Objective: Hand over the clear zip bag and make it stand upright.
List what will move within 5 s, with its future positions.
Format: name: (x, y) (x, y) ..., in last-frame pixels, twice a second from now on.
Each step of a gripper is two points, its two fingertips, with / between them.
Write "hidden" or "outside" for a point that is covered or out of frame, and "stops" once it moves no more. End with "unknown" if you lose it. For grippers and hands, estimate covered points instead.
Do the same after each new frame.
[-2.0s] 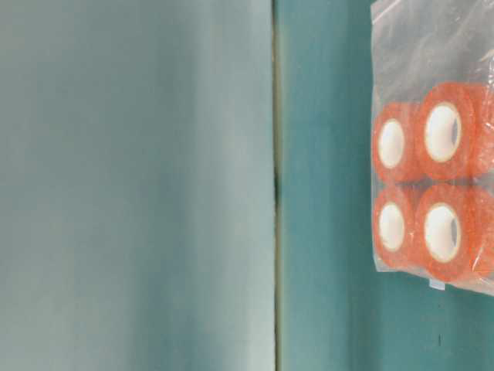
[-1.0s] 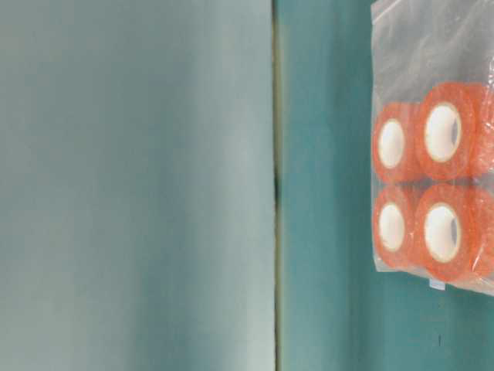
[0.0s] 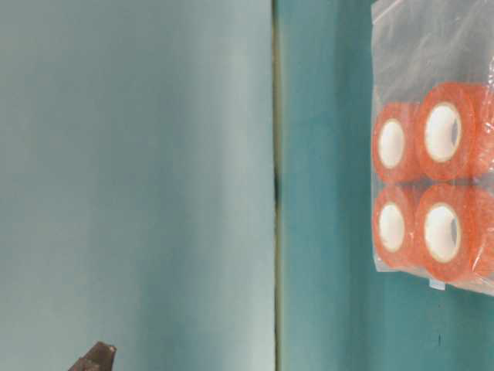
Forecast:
clear zip bag with orange tape rolls: (442, 141) (442, 141) (442, 141) (441, 141) (417, 143) (393, 145) (355, 152) (298, 159) (282, 178) (266, 148) (282, 142)
left gripper: outside outside (401, 40)/(390, 45) (408, 55)/(399, 61) (368, 70)/(360, 76) (327, 85)/(321, 91) (274, 106)/(268, 113) (201, 142)/(195, 150) (178, 164)/(174, 174) (188, 162)/(185, 171) (202, 142)/(199, 151)
right gripper: (101, 342)/(115, 348) (117, 333)/(130, 338) (130, 330)/(143, 335) (128, 330)/(141, 335) (132, 332)/(145, 337) (135, 334)/(148, 339) (136, 338)/(149, 344) (129, 350)/(142, 355) (124, 355)/(137, 360) stops

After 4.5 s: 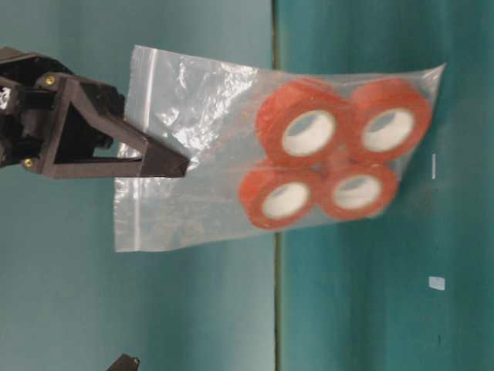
clear zip bag with orange tape rolls: (266, 148) (282, 142) (277, 148) (274, 152) (275, 151) (272, 154) (274, 153) (275, 154) stops
left gripper: (188, 162)/(184, 172) (202, 142)/(199, 151) (196, 142)/(192, 151) (192, 140)/(188, 151) (194, 136)/(191, 147) (189, 135)/(186, 146) (192, 133)/(190, 144) (194, 136)/(191, 146) (196, 138)/(193, 148) (199, 138)/(196, 149) (203, 135)/(201, 146)
right gripper: (126, 355)/(138, 360) (126, 355)/(139, 360) (126, 354)/(139, 359) (127, 354)/(140, 359) (127, 354)/(140, 358) (128, 353)/(140, 358) (148, 343)/(158, 349) (227, 302)/(222, 313) (305, 262)/(286, 276) (365, 223)/(335, 241) (372, 187)/(342, 211)

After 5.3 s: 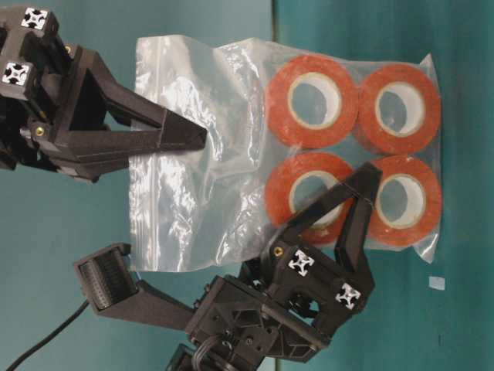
left gripper: (206, 133)/(204, 145) (208, 134)/(206, 145) (208, 137)/(206, 148) (173, 126)/(169, 136) (138, 116)/(133, 125) (121, 77)/(115, 85) (114, 35)/(106, 42) (107, 17)/(99, 25) (107, 17)/(98, 23) (108, 18)/(100, 25) (110, 20)/(101, 26)
right gripper: (375, 166)/(346, 193) (367, 166)/(342, 193) stops

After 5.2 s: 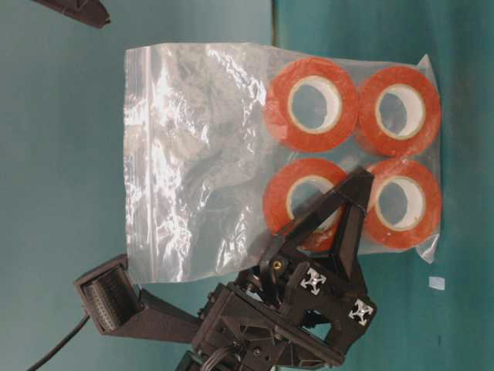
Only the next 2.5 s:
left gripper: (110, 20)/(102, 27) (115, 18)/(106, 25) (119, 16)/(111, 23) (124, 13)/(116, 21) stops

